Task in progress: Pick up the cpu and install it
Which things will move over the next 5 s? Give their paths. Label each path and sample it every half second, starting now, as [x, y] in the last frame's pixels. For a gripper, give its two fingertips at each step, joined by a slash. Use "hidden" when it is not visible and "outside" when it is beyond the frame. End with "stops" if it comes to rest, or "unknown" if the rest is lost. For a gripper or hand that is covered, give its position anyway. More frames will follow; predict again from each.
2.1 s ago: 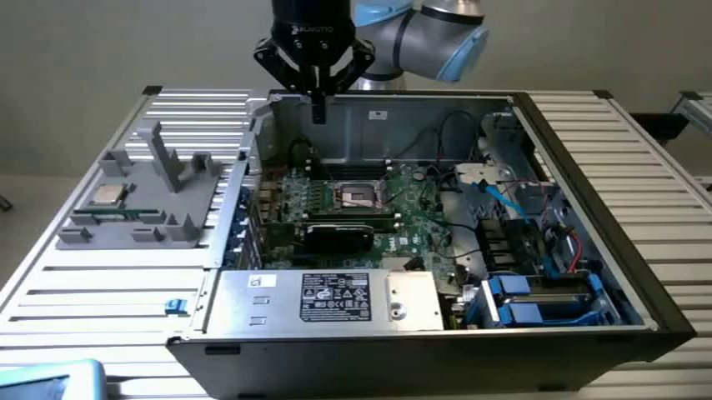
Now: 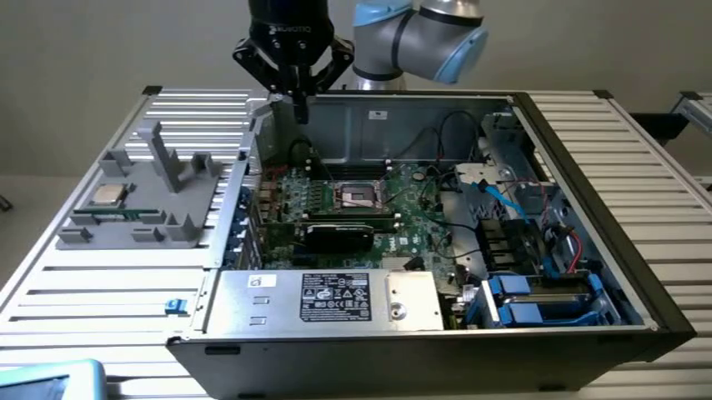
gripper: [306, 120]/[305, 120] [288, 120]/[286, 120] [269, 120]/[268, 120] [250, 121]/[249, 121] [232, 121]/[230, 121] [213, 121]/[211, 121] [194, 121]/[193, 121] [175, 121]/[174, 121] [160, 121]/[159, 121] [142, 121]/[140, 121] [124, 121]/[122, 121]

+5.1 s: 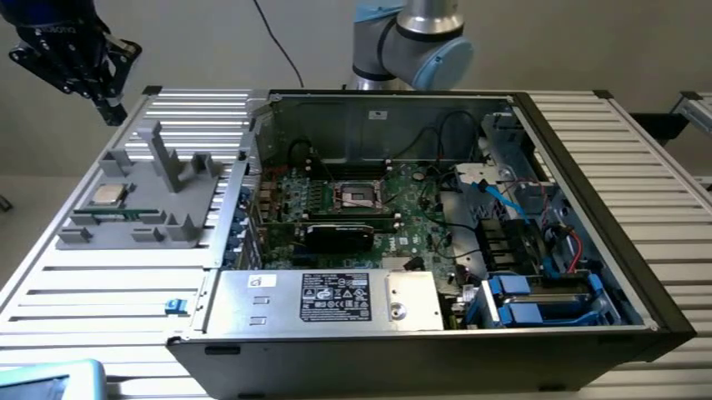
gripper: [120, 122]/[119, 121] [112, 117]/[111, 117] [103, 113]/[101, 113] [89, 111]/[88, 111] [76, 110]/[74, 110] [61, 108]/[60, 108] [52, 105]/[51, 105] stops

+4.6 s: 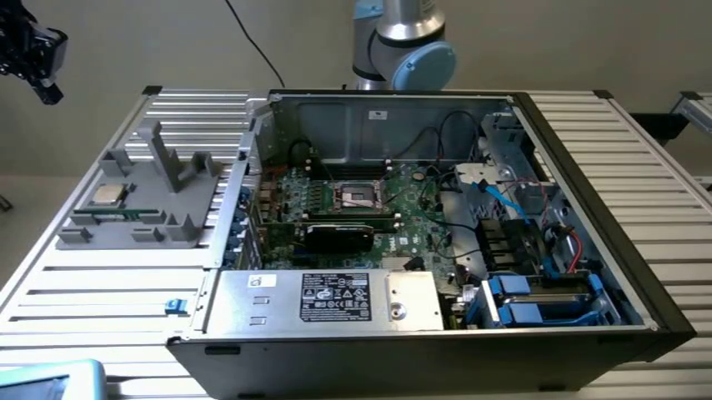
gripper: [54, 100]/[52, 100] [54, 100]/[52, 100] [56, 100]/[50, 100] [64, 100]/[41, 99] [69, 99]/[34, 98] [74, 97]/[26, 95] [76, 99]/[24, 97] [78, 103]/[26, 101] [80, 108]/[28, 107] [82, 112]/[29, 111] [84, 117]/[31, 116]

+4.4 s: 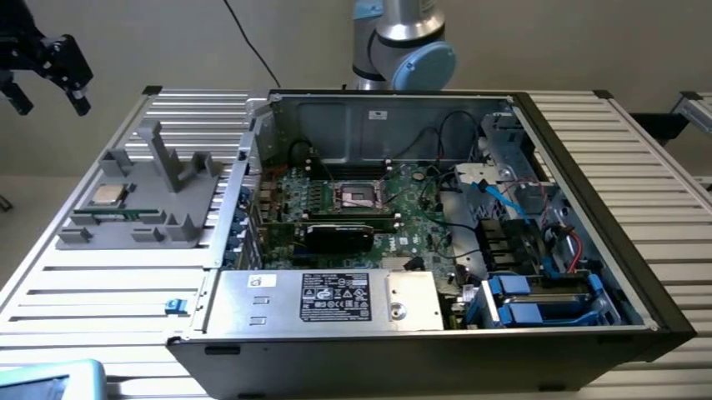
gripper: [82, 111]/[28, 110] [84, 116]/[31, 115] [84, 117]/[31, 117] [85, 118]/[32, 117] [88, 123]/[35, 122] [90, 128]/[39, 128] [93, 134]/[42, 133] [96, 136]/[46, 136] [100, 140]/[50, 140] [102, 145]/[53, 145] [104, 151]/[55, 151]

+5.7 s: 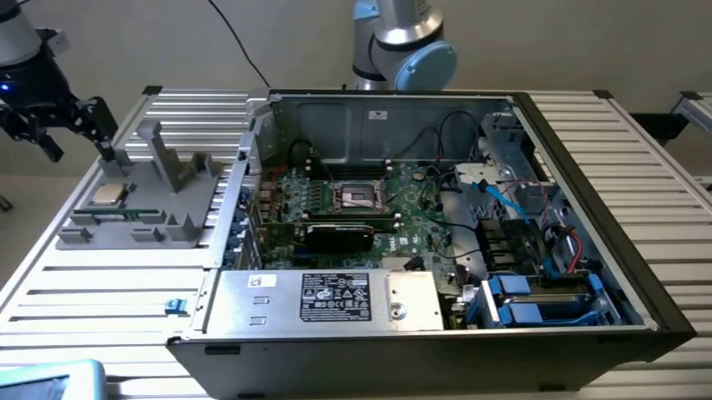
gripper: [107, 157]/[59, 157] [109, 161]/[62, 161] [109, 166]/[61, 165] [113, 170]/[65, 170] [116, 174]/[69, 174] [118, 178]/[71, 178] [118, 179]/[71, 179] [119, 181]/[72, 180] [121, 184]/[75, 184] [124, 188]/[79, 188] [126, 190]/[81, 190]

